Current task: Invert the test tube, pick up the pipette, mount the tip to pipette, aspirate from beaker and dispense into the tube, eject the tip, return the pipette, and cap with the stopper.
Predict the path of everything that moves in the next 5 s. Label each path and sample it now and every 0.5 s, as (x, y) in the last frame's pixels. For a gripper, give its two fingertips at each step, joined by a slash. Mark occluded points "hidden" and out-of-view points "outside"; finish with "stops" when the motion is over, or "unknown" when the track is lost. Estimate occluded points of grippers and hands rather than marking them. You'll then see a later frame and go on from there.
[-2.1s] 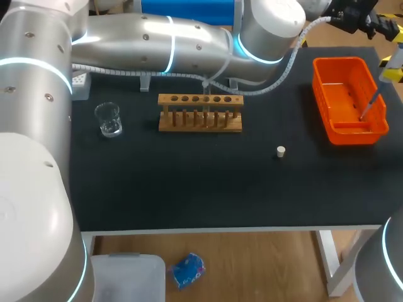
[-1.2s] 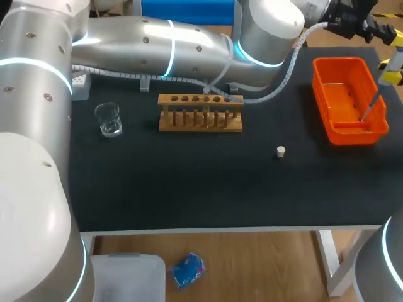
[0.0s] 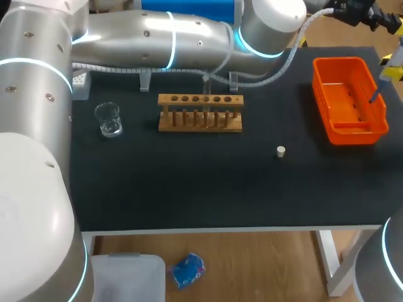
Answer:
robot's left gripper: outside outside (385, 21)/(393, 40) (366, 43)/(378, 64) (364, 45)/(374, 68) (322, 55)/(330, 82) (281, 70)/(292, 96) (273, 73)/(284, 99) (262, 72)/(273, 98) (241, 79)/(249, 105) (227, 86)/(236, 111)

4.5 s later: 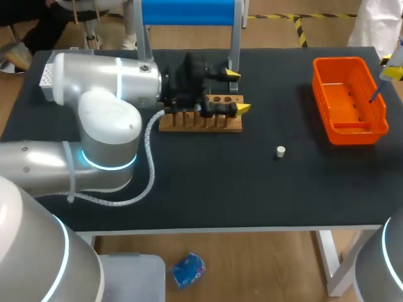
grey and blue pipette: (392, 67) (392, 67) (392, 67) (392, 67) (392, 67) (392, 64) (373, 71) (341, 84) (322, 88) (317, 90) (294, 94)
robot's left gripper: (241, 79)/(249, 105) (227, 86)/(236, 111) (224, 82)/(234, 108) (221, 73)/(232, 100) (222, 70)/(232, 96) stops
robot's right gripper: (383, 69)/(380, 62) (383, 69)/(380, 62) (383, 69)/(380, 62) (383, 69)/(380, 62) (383, 69)/(380, 62) (383, 68)/(380, 60) (360, 81)/(356, 73) (325, 94)/(322, 86) (310, 98)/(307, 90) (310, 98)/(307, 90) (279, 104)/(276, 96)

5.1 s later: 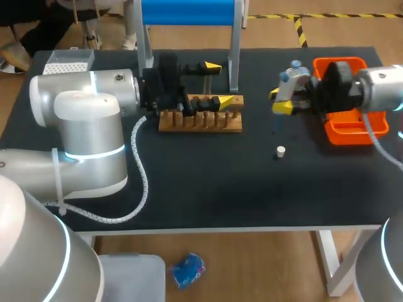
grey and blue pipette: (285, 95) (263, 97) (261, 99) (244, 95) (230, 89) (223, 85) (222, 86) stops
robot's left gripper: (222, 70)/(232, 96) (222, 66)/(233, 91) (222, 67)/(232, 91) (221, 67)/(232, 91) (221, 67)/(232, 91) (221, 67)/(232, 91) (221, 67)/(232, 91) (222, 68)/(231, 89) (225, 75)/(228, 82) stops
robot's right gripper: (270, 105)/(267, 97) (250, 107)/(247, 99) (248, 109)/(245, 101) (231, 106)/(228, 99) (218, 100)/(215, 93) (210, 94)/(207, 86) (210, 96)/(207, 89) (211, 96)/(209, 89) (210, 97)/(208, 90) (223, 103)/(216, 78) (276, 106)/(273, 81)

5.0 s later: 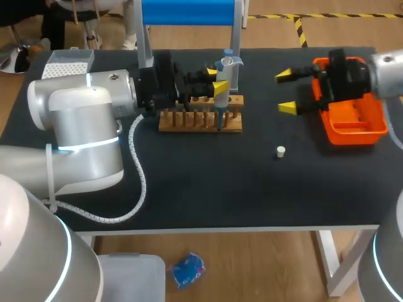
grey and blue pipette: (222, 88) (222, 88) (222, 88) (222, 88) (222, 88) (222, 87) (184, 71) (131, 53) (117, 41) (132, 34) (147, 27)
robot's left gripper: (225, 75)/(227, 82) (225, 75)/(227, 82) (225, 75)/(227, 82) (225, 75)/(227, 82) (225, 75)/(227, 82) (225, 75)/(228, 81) (185, 55)/(189, 61) (125, 38)/(129, 43) (118, 22)/(123, 25) (139, 6)/(145, 8) (151, 4)/(158, 5)
robot's right gripper: (276, 106)/(273, 81) (281, 72)/(288, 48) (248, 39)/(254, 16) (228, 35)/(235, 13) stops

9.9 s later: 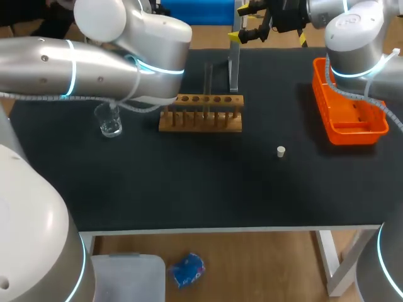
grey and blue pipette: (158, 21) (162, 20) (164, 22) (165, 24) stops
robot's left gripper: (151, 7)/(158, 8) (153, 11)/(161, 12) (156, 16)/(164, 16) (150, 18)/(172, 20) (157, 5)/(185, 11) outside/(196, 9) (177, 13)/(191, 38) (169, 14)/(176, 39) (176, 39)/(185, 61) (174, 66)/(189, 87) (177, 62)/(192, 83)

